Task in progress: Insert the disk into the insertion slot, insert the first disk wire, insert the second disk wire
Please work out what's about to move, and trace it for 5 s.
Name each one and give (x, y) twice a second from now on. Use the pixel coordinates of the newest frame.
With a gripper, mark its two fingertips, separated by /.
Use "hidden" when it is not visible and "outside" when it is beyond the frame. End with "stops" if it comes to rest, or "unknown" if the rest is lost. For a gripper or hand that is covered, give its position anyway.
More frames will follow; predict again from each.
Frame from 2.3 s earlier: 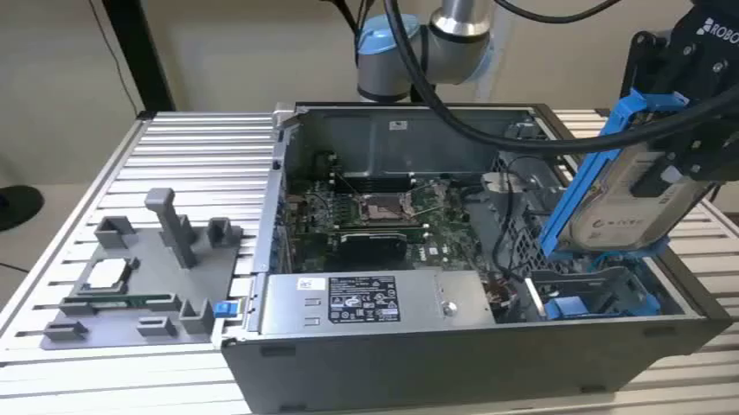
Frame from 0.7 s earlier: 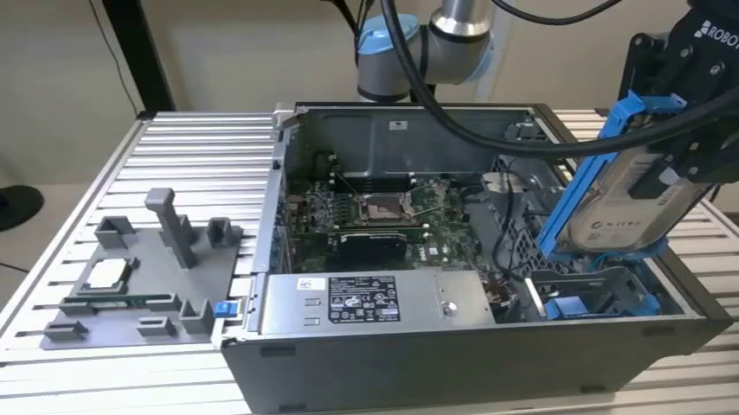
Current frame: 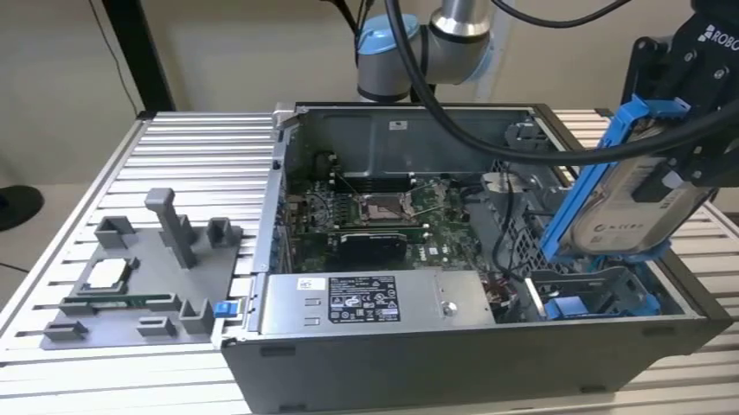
hard disk in blue caddy: (642, 184) (644, 187) (644, 188) (644, 189) (644, 192) (643, 192) (643, 194) (642, 195) (641, 197) (640, 201) (639, 206)
gripper: (635, 188)/(635, 188) (638, 191)/(638, 191) (638, 193)/(638, 193) (638, 194)/(638, 194) (637, 196)/(637, 196) (637, 197)/(637, 197) (637, 198)/(637, 198) (636, 200)/(636, 200) (635, 201)/(635, 201) (632, 205)/(632, 205) (631, 211)/(631, 211)

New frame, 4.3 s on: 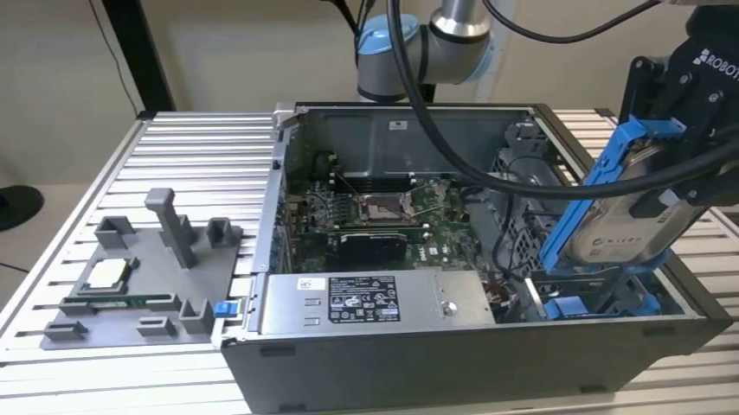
hard disk in blue caddy: (641, 198) (639, 204) (638, 208) (638, 210) (637, 212) (634, 217) (632, 221) (630, 226) (627, 230) (623, 235) (618, 242)
gripper: (634, 203)/(634, 203) (631, 209)/(631, 209) (632, 214)/(632, 214) (632, 215)/(632, 215) (631, 216)/(631, 216) (628, 221)/(628, 221) (626, 226)/(626, 226) (623, 229)/(623, 229) (619, 233)/(619, 233) (615, 237)/(615, 237) (611, 243)/(611, 243)

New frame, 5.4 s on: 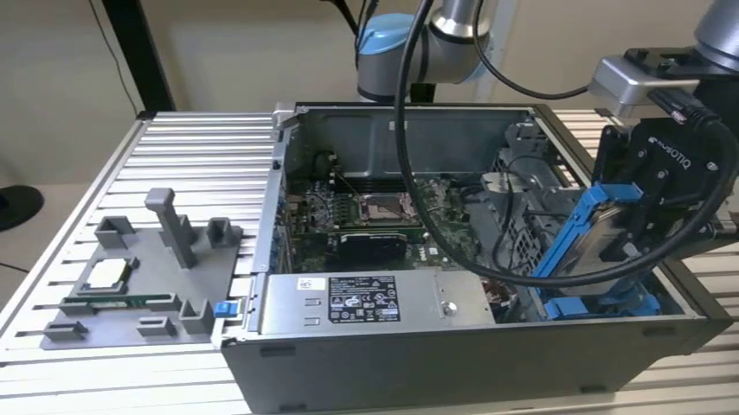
hard disk in blue caddy: (612, 248) (609, 249) (593, 273) (568, 312) stops
gripper: (606, 247)/(606, 247) (602, 247)/(602, 247) (602, 247)/(602, 247) (586, 204)/(636, 273) (588, 196)/(637, 265) (583, 190)/(630, 258) (584, 184)/(631, 252) (578, 182)/(623, 249) (570, 182)/(613, 248) stops

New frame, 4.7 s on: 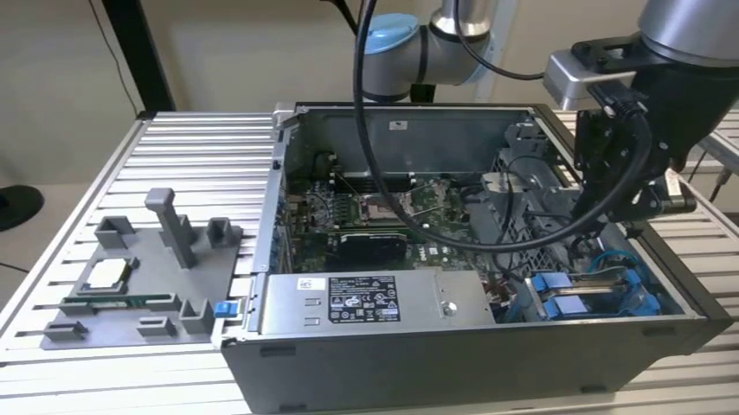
gripper: (572, 181)/(615, 247) (568, 182)/(610, 247) (564, 184)/(605, 249) (577, 221)/(579, 224) (578, 223)/(578, 223) (587, 227)/(587, 227) (598, 233)/(598, 233) (604, 236)/(604, 236) stops

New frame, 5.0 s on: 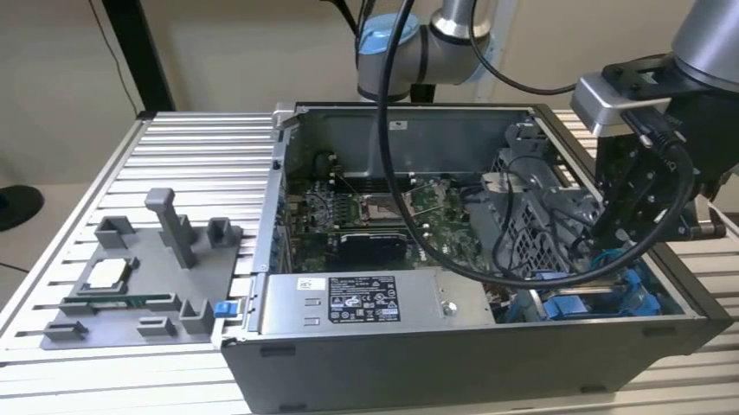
gripper: (607, 238)/(607, 238) (610, 245)/(610, 245) (611, 251)/(611, 251) (613, 251)/(613, 251) (618, 252)/(618, 252) (619, 253)/(619, 253) (619, 253)/(619, 253) (619, 253)/(619, 253) (617, 255)/(617, 255) (613, 260)/(613, 260) (611, 262)/(611, 262)

